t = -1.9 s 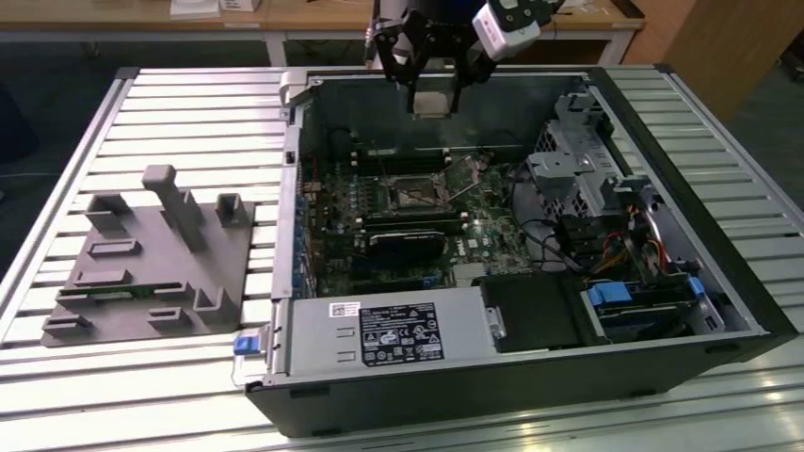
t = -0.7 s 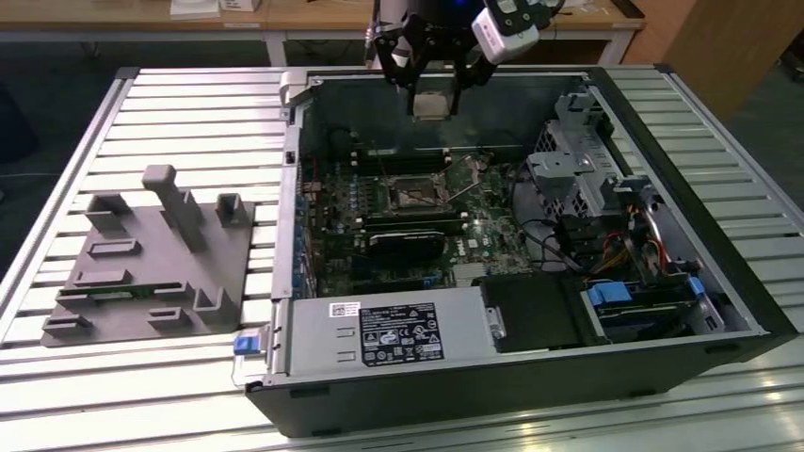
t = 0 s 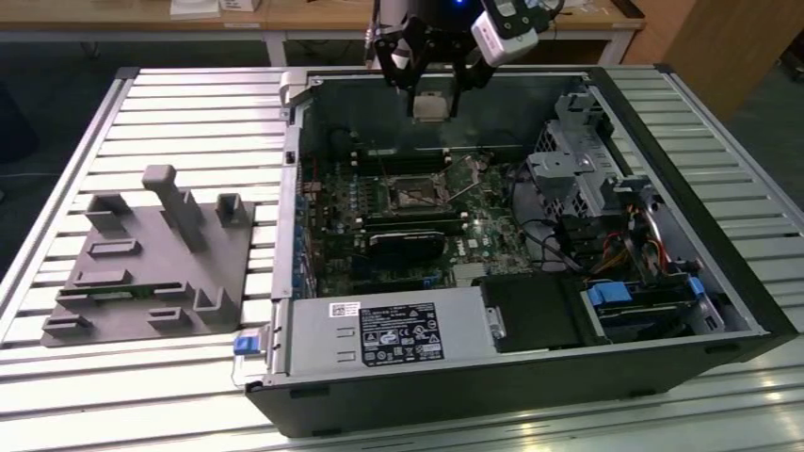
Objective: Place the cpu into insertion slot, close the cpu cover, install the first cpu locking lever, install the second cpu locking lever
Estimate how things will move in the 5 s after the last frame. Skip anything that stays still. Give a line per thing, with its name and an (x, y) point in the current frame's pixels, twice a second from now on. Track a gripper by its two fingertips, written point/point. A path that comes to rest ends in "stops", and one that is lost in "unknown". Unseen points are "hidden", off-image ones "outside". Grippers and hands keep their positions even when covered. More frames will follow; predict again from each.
silver square CPU: (430, 108) (430, 110) (430, 111) (430, 112) (430, 114) (430, 116) (430, 117) (429, 119) (429, 121) (428, 126) (428, 132)
gripper: (447, 122)/(412, 122) (447, 123)/(412, 123) (447, 125)/(412, 125) (446, 126)/(411, 126) (446, 127)/(411, 127) (446, 129)/(411, 129) (446, 130)/(411, 130) (446, 132)/(411, 132) (445, 134)/(411, 135) (445, 138)/(411, 139) (444, 144)/(411, 144)

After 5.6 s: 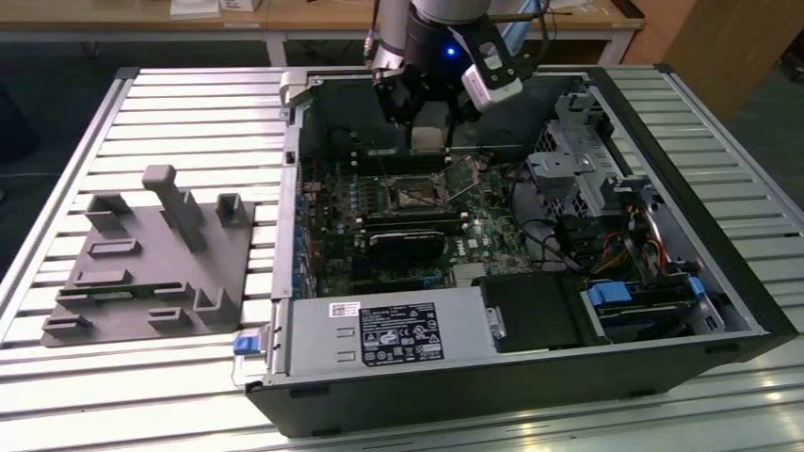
silver square CPU: (427, 139) (427, 144) (426, 151) (425, 155) (424, 160) (424, 164) (423, 168) (423, 170) stops
gripper: (443, 150)/(410, 151) (442, 155)/(409, 156) (441, 160)/(409, 160) (440, 164)/(409, 165) (440, 169)/(408, 170) (439, 173)/(408, 174) (438, 177)/(407, 178) (436, 181)/(406, 182) stops

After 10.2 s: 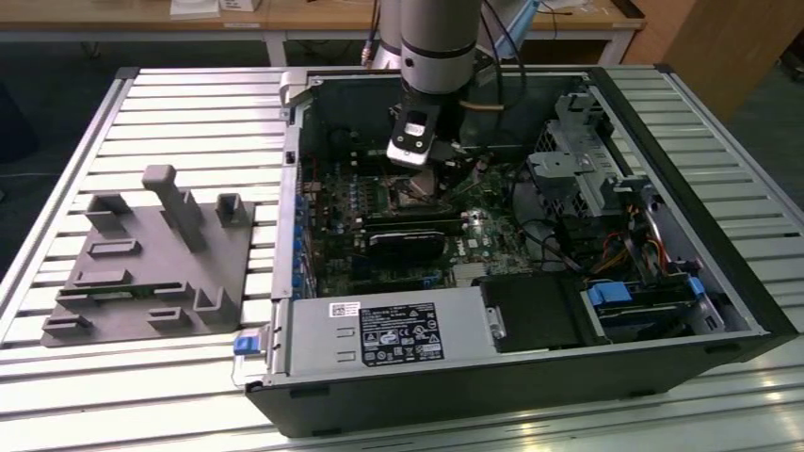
gripper: (438, 200)/(418, 182) (437, 202)/(419, 182) (436, 203)/(419, 183) (435, 202)/(419, 181) (433, 198)/(418, 178) (432, 197)/(417, 177) (430, 198)/(417, 178) (429, 200)/(418, 178) (428, 202)/(420, 180) stops

